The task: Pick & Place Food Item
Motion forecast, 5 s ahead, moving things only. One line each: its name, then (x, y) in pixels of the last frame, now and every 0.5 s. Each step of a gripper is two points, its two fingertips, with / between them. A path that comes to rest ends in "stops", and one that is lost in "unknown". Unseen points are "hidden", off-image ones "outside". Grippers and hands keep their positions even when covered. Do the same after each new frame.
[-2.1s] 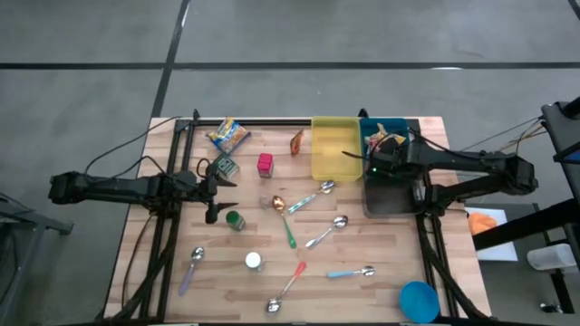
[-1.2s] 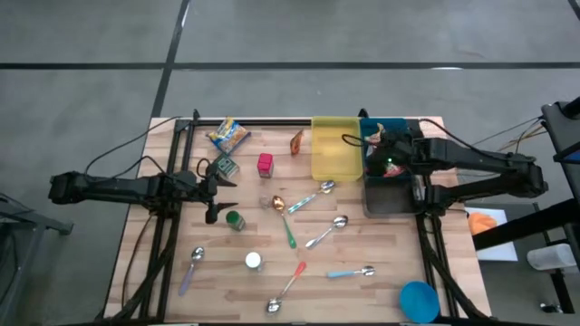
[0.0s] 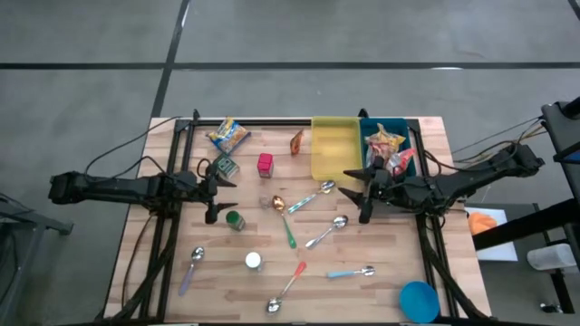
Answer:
robot's left gripper: (236, 187)/(237, 204) (236, 187)/(237, 204) (236, 187)/(237, 204) (239, 181)/(241, 196) (227, 159)/(237, 167) (214, 148)/(228, 147) (205, 148)/(219, 140) (204, 145)/(217, 135) (203, 141)/(216, 132) (206, 142)/(218, 135) (210, 141)/(215, 137)

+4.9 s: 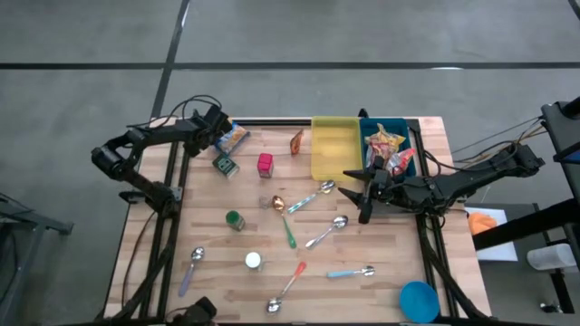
blue snack bag: (229, 137) (230, 139) (231, 140) (233, 139) (243, 136) (267, 146) (291, 174) (312, 189) (335, 197) (336, 200) (332, 201)
robot's left gripper: (209, 141)/(215, 137) (214, 141)/(215, 141) (216, 139)/(217, 139) (224, 132)/(224, 132) (238, 126)/(238, 126) (262, 135)/(262, 135) (286, 166)/(286, 167) (312, 185)/(312, 185) (336, 191)/(336, 191) (337, 191)/(338, 194) (337, 187)/(340, 205)

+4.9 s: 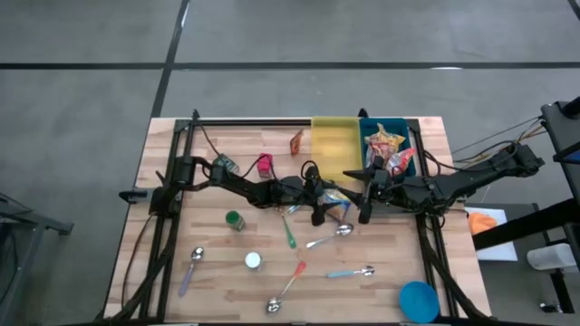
robot's left gripper: (337, 188)/(340, 204) (333, 181)/(336, 201) (301, 172)/(304, 194) (262, 172)/(263, 195) (242, 166)/(244, 188) (236, 164)/(238, 187) stops

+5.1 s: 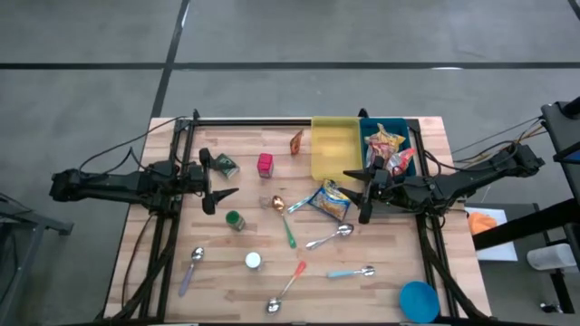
blue snack bag: (330, 200) (330, 200) (330, 200) (330, 200) (330, 201) (331, 201) (331, 201) (331, 202) (330, 200) (332, 196) (345, 181)
robot's right gripper: (338, 188)/(343, 173) (333, 194)/(337, 177) (317, 198)/(318, 182) (307, 207)/(305, 192) (308, 212)/(306, 198) (314, 213)/(313, 200) (315, 212)/(314, 200) (314, 206)/(314, 205) (312, 206)/(312, 205) (316, 197)/(316, 196) (334, 174)/(334, 173)

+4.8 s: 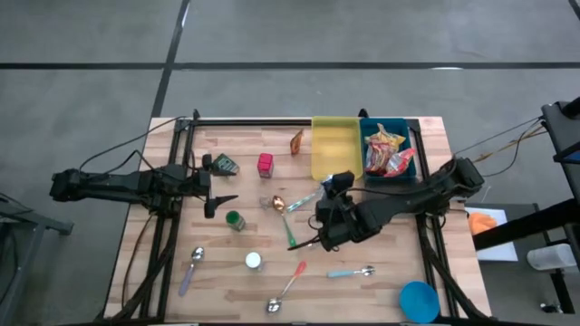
blue snack bag: (334, 192) (361, 165) (375, 143) (382, 126) stops
robot's right gripper: (326, 184)/(326, 183) (352, 153)/(352, 152) (393, 119)/(394, 119) (394, 106)/(395, 106) (387, 113)/(388, 112) (385, 121)/(388, 121) (385, 118)/(397, 117) (385, 115)/(397, 114) (367, 120)/(377, 115) (348, 147)/(355, 136) (347, 173)/(353, 158)

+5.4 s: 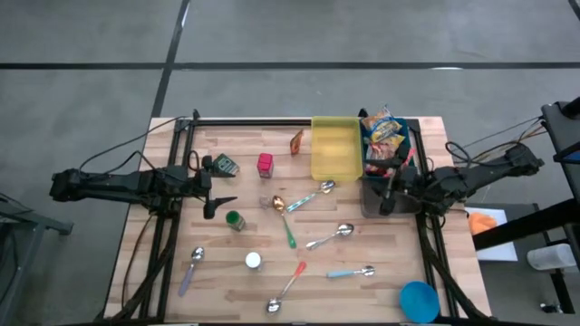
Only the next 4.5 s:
robot's right gripper: (360, 177)/(365, 162) (363, 177)/(368, 162) (362, 167)/(369, 153) (333, 151)/(340, 138) (308, 137)/(311, 123) (299, 134)/(297, 120) (298, 138)/(294, 126) (299, 142)/(295, 132) (297, 139)/(296, 137) (298, 137)/(298, 137)

